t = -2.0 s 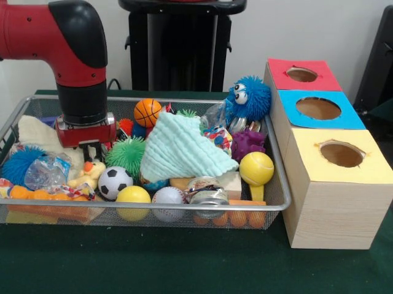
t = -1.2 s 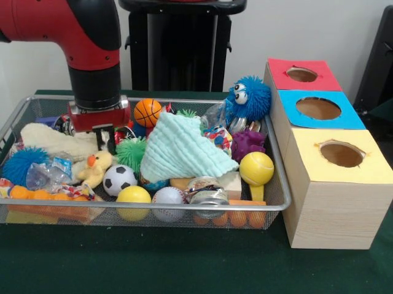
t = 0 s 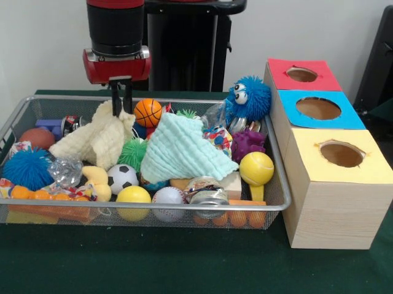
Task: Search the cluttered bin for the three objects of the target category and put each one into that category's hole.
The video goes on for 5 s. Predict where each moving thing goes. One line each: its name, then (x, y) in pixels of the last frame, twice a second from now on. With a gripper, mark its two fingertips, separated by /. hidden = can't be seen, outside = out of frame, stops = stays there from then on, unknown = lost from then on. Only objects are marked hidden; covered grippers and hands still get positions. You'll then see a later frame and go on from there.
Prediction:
gripper: (120, 116)/(120, 116) (114, 106)/(114, 106) (114, 94)/(94, 95) (117, 92)/(96, 94) (139, 102)/(117, 105) (148, 117)/(126, 121) (142, 137)/(120, 142) (133, 151)/(111, 156) (134, 163)/(113, 169) (131, 166)/(109, 171) (134, 157)/(112, 162)

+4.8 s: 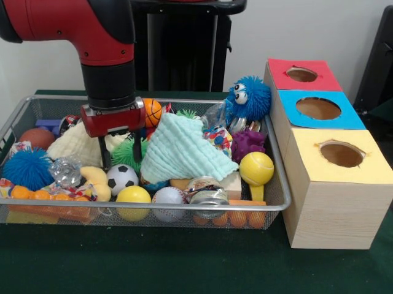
gripper: (132, 165)/(110, 170) (135, 153)/(114, 159) (135, 150)/(113, 156) (137, 154)/(114, 160) (136, 159)/(112, 166) (127, 173)/(103, 180) (119, 182)/(95, 188) (125, 183)/(103, 189) (131, 184)/(109, 190) (128, 183)/(106, 189) (121, 178)/(99, 184)

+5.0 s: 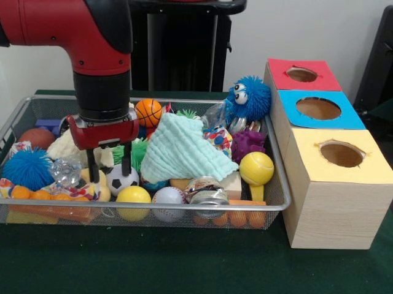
yellow plush duck: (96, 185) (96, 184) (90, 185) (93, 183) (94, 183) (97, 183) (98, 182) (104, 161) (113, 130) (133, 86) (159, 67)
crushed clear plastic bottle: (66, 172) (65, 172) (58, 173) (66, 171) (69, 171) (70, 170) (71, 169) (76, 170) (80, 171) stops
gripper: (121, 178)/(98, 184) (109, 178)/(86, 183) (88, 180)/(64, 185) (96, 184)/(73, 189) (99, 185)/(77, 190) (97, 186)/(97, 186) (98, 183)/(98, 183) (104, 161)/(104, 161) (113, 126)/(113, 126) (133, 82)/(133, 82) (157, 54)/(157, 54)

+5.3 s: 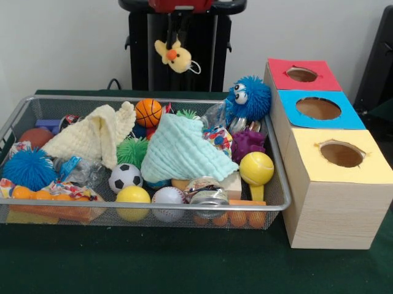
yellow plush duck: (174, 56) (197, 46) (228, 33) (263, 25) (269, 32) (268, 46) (276, 55) (284, 55) (293, 57) (293, 61) (291, 65)
gripper: (171, 50)/(171, 50) (195, 42)/(195, 42) (227, 27)/(227, 27) (263, 19)/(263, 19) (266, 27)/(266, 27) (266, 40)/(266, 40) (275, 49)/(275, 49) (283, 49)/(283, 49) (294, 51)/(294, 51) (293, 56)/(293, 56) (289, 61)/(289, 61)

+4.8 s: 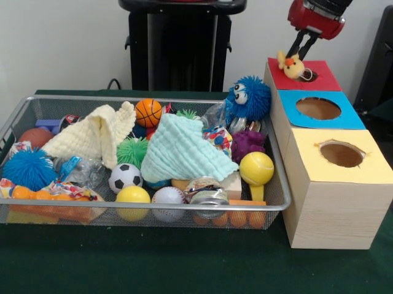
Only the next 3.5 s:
yellow plush duck: (291, 65) (293, 66) (298, 70) (301, 73) (303, 73) hidden hidden hidden
gripper: (290, 60)/(290, 60) (290, 62)/(290, 62) (297, 68)/(297, 68) (302, 72)/(302, 72) (308, 76)/(291, 69) (306, 76)/(290, 70) (304, 75)/(295, 72) (301, 74)/(301, 74)

